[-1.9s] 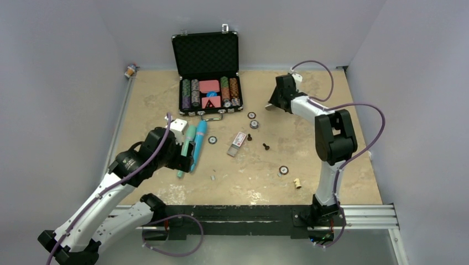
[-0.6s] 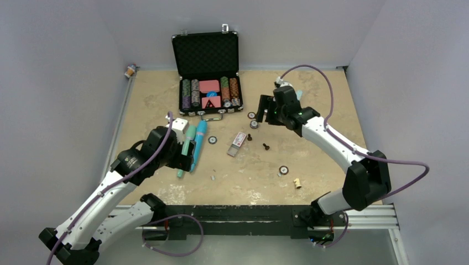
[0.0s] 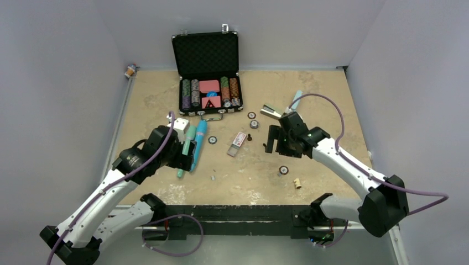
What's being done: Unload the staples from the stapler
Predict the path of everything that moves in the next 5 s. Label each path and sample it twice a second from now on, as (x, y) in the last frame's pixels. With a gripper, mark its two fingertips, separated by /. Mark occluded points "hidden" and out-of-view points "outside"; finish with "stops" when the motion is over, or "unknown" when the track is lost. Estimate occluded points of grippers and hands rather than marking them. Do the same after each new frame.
robot's right gripper: (267, 150)/(286, 154) (274, 170)/(289, 176) (276, 172)/(283, 175) (276, 173)/(280, 174) (277, 171)/(278, 172) (274, 158)/(275, 159) (271, 165)/(283, 167) (268, 164)/(279, 165) (265, 166)/(276, 167) (268, 170)/(279, 171) (268, 174)/(278, 175)

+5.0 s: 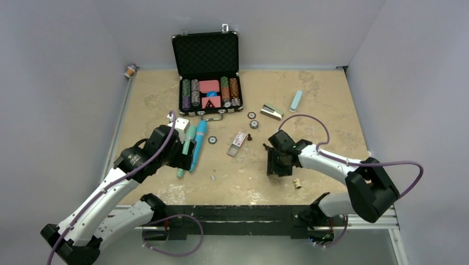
robot's right gripper: (268, 174)/(278, 175) (273, 172)/(280, 173) (273, 173)/(276, 173) (271, 171)/(273, 171) (258, 156)/(260, 156) (241, 150)/(243, 150) (234, 149)/(236, 149) (236, 149)/(238, 149) (234, 146)/(236, 146) stops

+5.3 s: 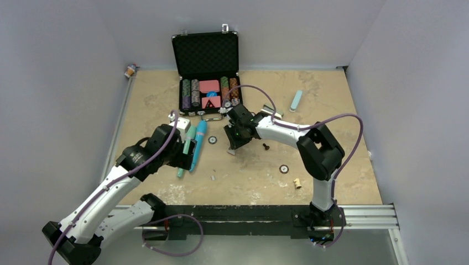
robot's right gripper: (232, 148)/(236, 146) (231, 149)/(237, 145) (227, 149)/(236, 146) (215, 167)/(231, 161) (209, 185)/(223, 178) (209, 180)/(218, 175) (212, 179)/(217, 176) (212, 178)/(215, 177) (218, 179)/(220, 178) (228, 175)/(230, 174) (219, 156)/(221, 155)

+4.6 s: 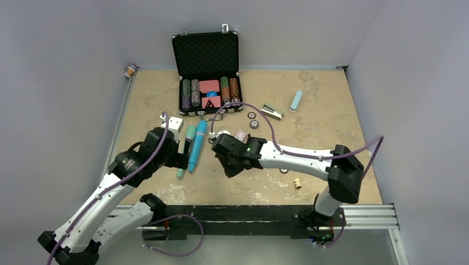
robot's left gripper: (165, 151)/(188, 157) (165, 151)/(188, 157) (166, 152)/(189, 157) (167, 152)/(189, 158) (167, 152)/(189, 158) (167, 152)/(190, 158) (167, 152)/(190, 158) (170, 153)/(192, 160) (194, 150)/(213, 159) (226, 132)/(242, 143) (228, 138)/(242, 148)
robot's right gripper: (228, 173)/(230, 172) (219, 155)/(221, 154) (228, 149)/(229, 147) (229, 148)/(231, 147) (232, 147)/(234, 146) (232, 146)/(234, 145) (227, 151)/(241, 140) (226, 138)/(243, 127) (237, 127)/(257, 121) (248, 136)/(269, 131) (253, 139)/(273, 135)

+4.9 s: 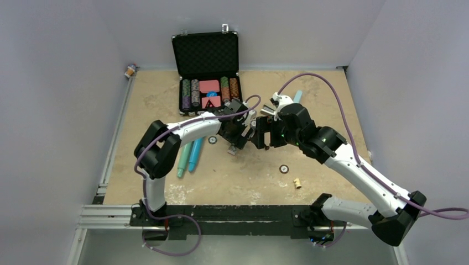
small staple box with sliding tray: (237, 143) (237, 143) (237, 143) (230, 151) (225, 161) (226, 161) (226, 160) (226, 161) (229, 167) (225, 170) (225, 170)
robot's left gripper: (228, 138)/(243, 148) (230, 139)/(243, 147) (233, 141)/(241, 146) (228, 148)/(235, 152) (224, 159)/(230, 166) (226, 155)/(234, 163) (220, 144)/(220, 144) (223, 153)/(223, 153) (234, 163)/(234, 163) (216, 146)/(230, 148) (205, 147)/(205, 147)
robot's right gripper: (253, 139)/(273, 135) (249, 141)/(270, 136) (249, 141)/(269, 136) (248, 142)/(269, 136) (244, 138)/(264, 134) (250, 140)/(269, 137) (253, 142)/(273, 140) (258, 145)/(277, 143) (255, 144)/(275, 142) (254, 145)/(274, 143) (259, 172)/(261, 172)

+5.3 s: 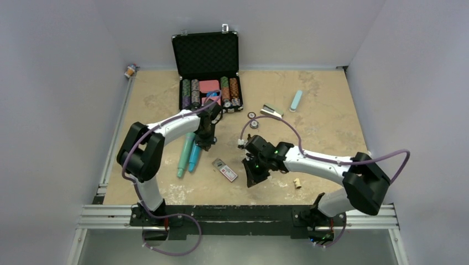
robot's left gripper: (208, 150)/(208, 150) (211, 154)/(211, 154) (213, 155)/(213, 155) (217, 159)/(217, 159) (216, 159)/(216, 159) (215, 161)/(215, 161) (215, 163)/(215, 163) (215, 168)/(215, 168) (215, 172)/(215, 172) (207, 174)/(210, 174) (197, 159)/(213, 160)
robot's right gripper: (249, 185)/(249, 185) (241, 188)/(241, 188) (240, 189)/(240, 189) (239, 185)/(239, 185) (238, 181)/(238, 181) (237, 181)/(237, 181) (234, 180)/(234, 180) (233, 178)/(233, 178) (235, 174)/(235, 174) (236, 170)/(236, 170) (239, 161)/(240, 160)

